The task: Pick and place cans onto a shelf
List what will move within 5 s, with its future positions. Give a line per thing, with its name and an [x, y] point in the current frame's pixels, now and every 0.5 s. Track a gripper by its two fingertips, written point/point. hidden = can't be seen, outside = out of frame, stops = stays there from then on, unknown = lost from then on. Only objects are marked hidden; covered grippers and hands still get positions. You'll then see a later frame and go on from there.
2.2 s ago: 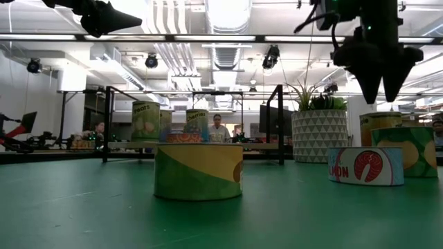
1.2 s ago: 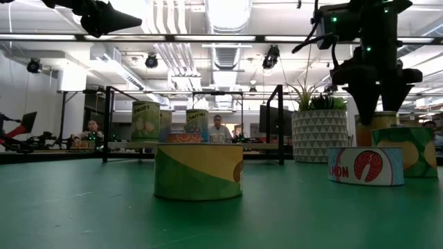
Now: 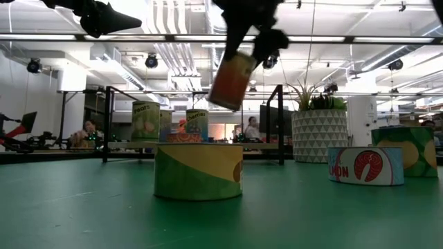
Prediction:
pineapple can: [231, 81] [220, 100] [209, 119] [207, 122] [207, 122] [204, 122] stops
robot's left gripper: [141, 22]/outside [141, 23]/outside [141, 23]/outside [141, 23]/outside [143, 28]/[140, 3] [164, 52]/[168, 40] [184, 89]/[185, 89] [192, 112]/[192, 112] [189, 112]/[189, 112] [190, 116]/[190, 116] [187, 112]/[187, 112]
robot's right gripper: [230, 63]/[249, 73] [207, 104]/[223, 103] [202, 106]/[221, 106] [215, 88]/[229, 89] [222, 104]/[225, 104] [220, 109]/[220, 109] [231, 99]/[231, 99] [219, 110]/[219, 110] [219, 110]/[219, 110] [228, 115]/[228, 115] [217, 111]/[217, 111]

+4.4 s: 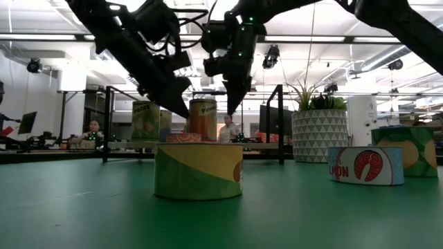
pineapple can: [203, 121] [203, 121] [200, 121] [194, 121] [187, 121] stops
robot's left gripper: [188, 116]/[188, 116] [189, 112]/[189, 112] [185, 113]/[185, 113] [176, 78]/[176, 78] [155, 24]/[155, 24] [148, 27]/[148, 27] [140, 24]/[140, 24] stops
robot's right gripper: [231, 115]/[231, 115] [219, 112]/[219, 112] [220, 112]/[220, 112] [210, 112]/[210, 112] [204, 111]/[204, 111] [191, 84]/[191, 84] [185, 103]/[185, 103] [186, 98]/[186, 98] [190, 104]/[190, 104] [190, 102]/[190, 102] [189, 62]/[189, 62]

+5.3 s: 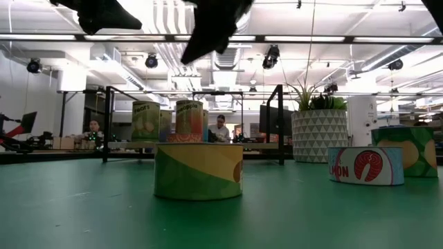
short orange patterned can: [184, 150] [184, 150] [184, 150] [185, 150] [187, 150] [188, 148] [189, 139] [198, 129] [229, 121] [229, 130] [229, 130]
robot's right gripper: [185, 64]/[185, 64] [193, 119]/[193, 119] [187, 116]/[194, 116] [182, 142]/[195, 137] [179, 139]/[191, 135] [184, 138]/[196, 135] [185, 141]/[195, 139] [200, 116]/[207, 116] [224, 116]/[237, 115] [222, 123]/[238, 121] [223, 103]/[233, 102]

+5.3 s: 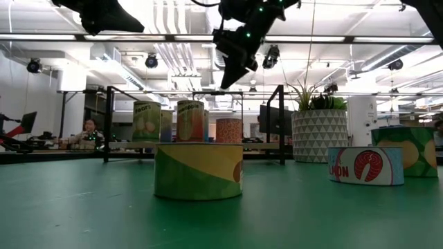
robot's left gripper: [143, 29]/[143, 29] [143, 29]/[143, 29] [143, 30]/[143, 30] [143, 29]/[143, 29] [143, 29]/[143, 29] [149, 17]/[149, 17] outside outside outside [115, 50]/[115, 50] [116, 53]/[116, 53]
robot's right gripper: [222, 88]/[223, 89] [225, 119]/[225, 119] [228, 129]/[228, 129] [227, 127]/[227, 127] [217, 89]/[217, 89] [220, 54]/[220, 54] [250, 35]/[250, 35] [279, 77]/[279, 77] [287, 94]/[282, 95] [282, 90]/[246, 95] [420, 113]/[364, 110]

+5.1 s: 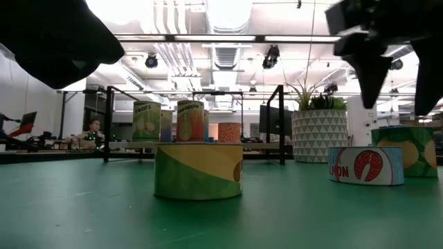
dark green can with yellow fruit: [404, 151] [404, 150] [404, 149] [391, 127] [299, 51] [205, 98] [98, 146] [20, 147] [1, 147] stops
robot's left gripper: [116, 52]/[116, 52] [119, 50]/[119, 50] [127, 52]/[127, 52] outside outside outside outside [82, 79]/[82, 79] [9, 122]/[9, 122] outside/[4, 124] outside/[6, 138]
robot's right gripper: [429, 111]/[375, 108] [438, 121]/[396, 123] [424, 136]/[392, 135] [417, 116]/[392, 119] [306, 4]/[298, 23] [226, 48]/[227, 53] [226, 86]/[226, 90] [221, 71]/[215, 76] [201, 33]/[197, 38] [212, 20]/[206, 25] [214, 24]/[207, 29]

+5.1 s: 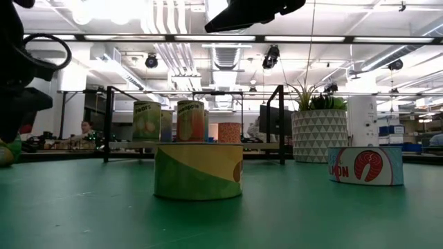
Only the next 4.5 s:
dark green can with yellow fruit: [1, 147] [28, 139] [54, 130] [147, 11] [164, 0] [169, 1] [174, 2] [179, 3] [187, 27] [196, 51]
robot's left gripper: outside/[5, 141] outside/[2, 155] [39, 122]/[61, 130] [133, 12]/[143, 1] outside outside outside outside outside outside
robot's right gripper: [214, 24]/[207, 29] [214, 24]/[207, 29] [218, 29]/[210, 33] [234, 9]/[225, 16] outside outside/[187, 3] outside outside outside/[185, 3] [202, 37]/[198, 48]

